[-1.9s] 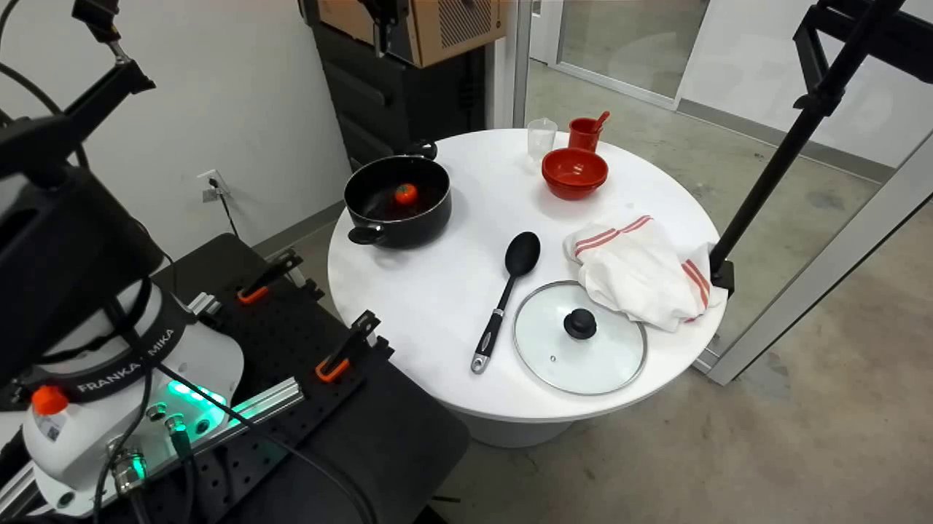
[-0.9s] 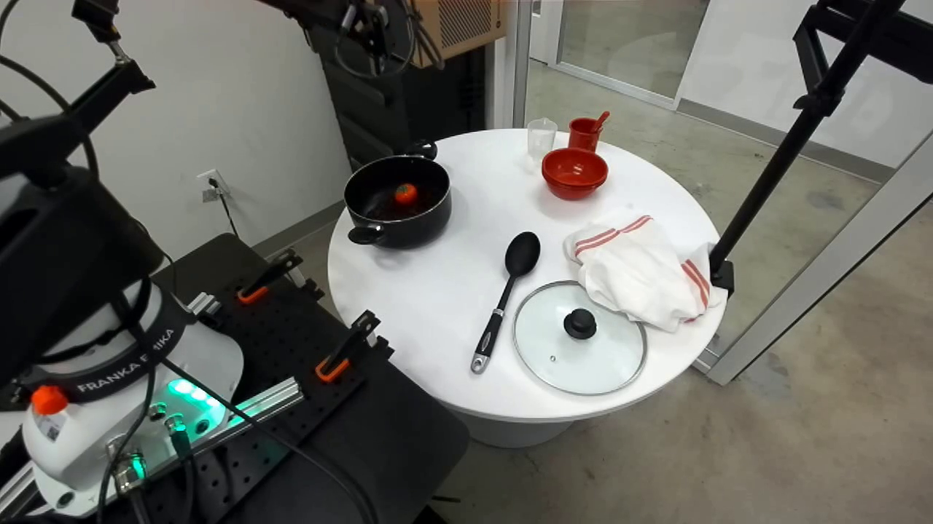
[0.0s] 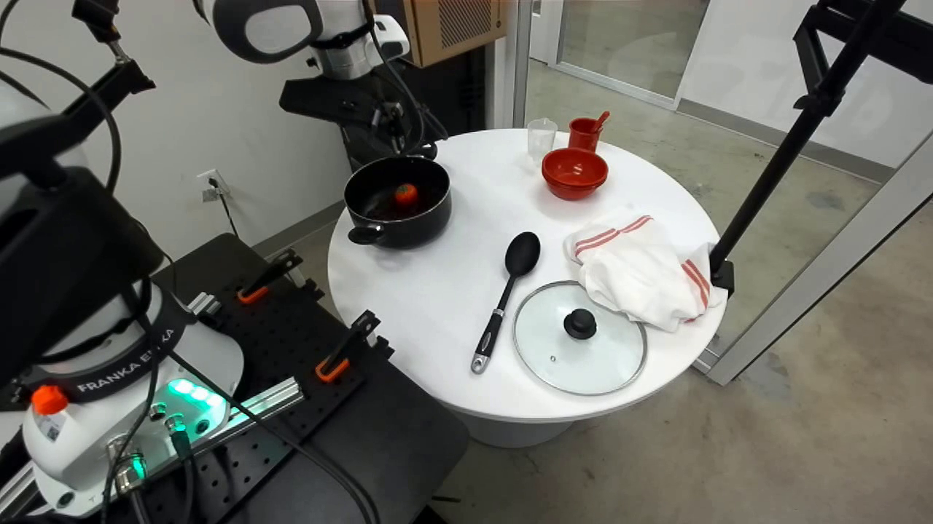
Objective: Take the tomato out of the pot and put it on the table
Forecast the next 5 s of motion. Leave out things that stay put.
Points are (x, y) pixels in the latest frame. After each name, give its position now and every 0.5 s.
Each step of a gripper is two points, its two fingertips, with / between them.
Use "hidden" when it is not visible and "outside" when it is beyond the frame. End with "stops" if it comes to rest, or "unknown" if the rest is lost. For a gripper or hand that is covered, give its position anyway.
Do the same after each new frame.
gripper: (398, 149)/(355, 140) (402, 183)/(366, 172) (396, 178)/(363, 166) (396, 181)/(363, 168) (411, 186)/(378, 178) (418, 192)/(387, 185) (423, 191)/(394, 183) (430, 196)/(402, 188) (426, 202)/(412, 198) (426, 204)/(407, 198) (420, 199)/(393, 191)

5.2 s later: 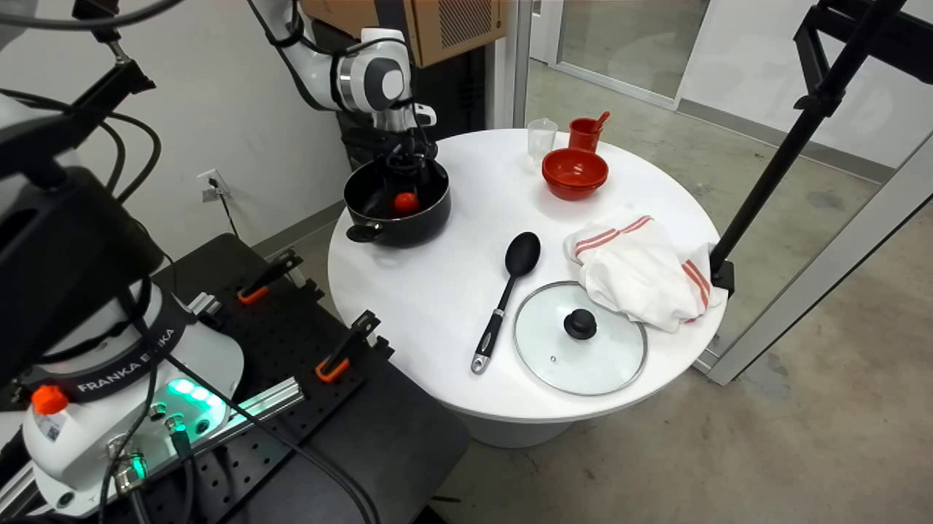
red tomato: (405, 202) (403, 203) (399, 204) (398, 205) (398, 203) (402, 200) (406, 199) (404, 197) (402, 196) (399, 175) (399, 140)
gripper: (420, 200)/(393, 192) (421, 210)/(394, 201) (412, 217)/(385, 207) (414, 217)/(387, 207) (412, 211)/(385, 201) (414, 204)/(388, 195) (420, 205)/(403, 199) (421, 206)/(408, 201) (418, 202)/(405, 197) (412, 190)/(399, 186) (414, 146)/(401, 141)

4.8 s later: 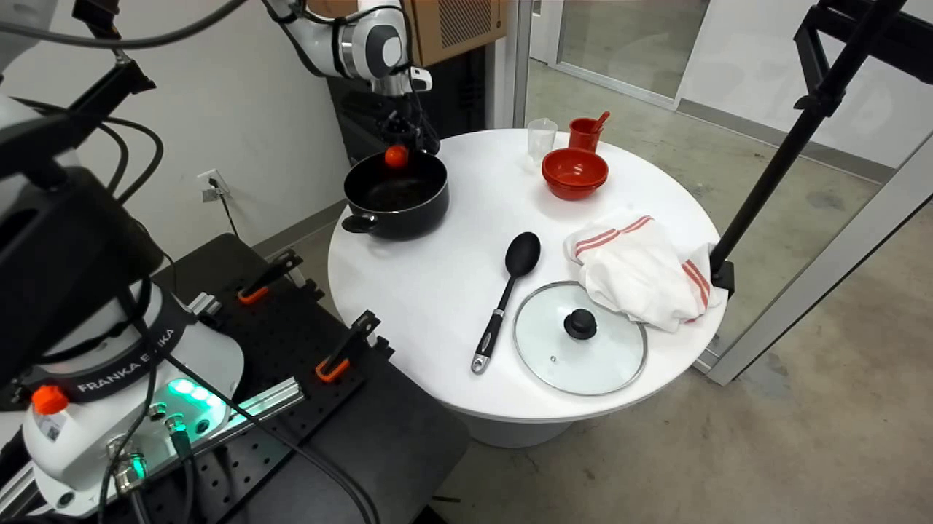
red tomato: (397, 156) (410, 122) (442, 103) (474, 115) (498, 150) (506, 187) (499, 210) (495, 210) (489, 209) (486, 201) (492, 192)
gripper: (412, 163)/(399, 158) (421, 129)/(409, 123) (456, 103)/(445, 97) (494, 120)/(485, 113) (520, 159)/(512, 151) (523, 196)/(516, 188) (514, 221)/(507, 213) (510, 220)/(500, 209) (503, 214)/(490, 198) (483, 174)/(469, 157) (444, 136)/(428, 119)

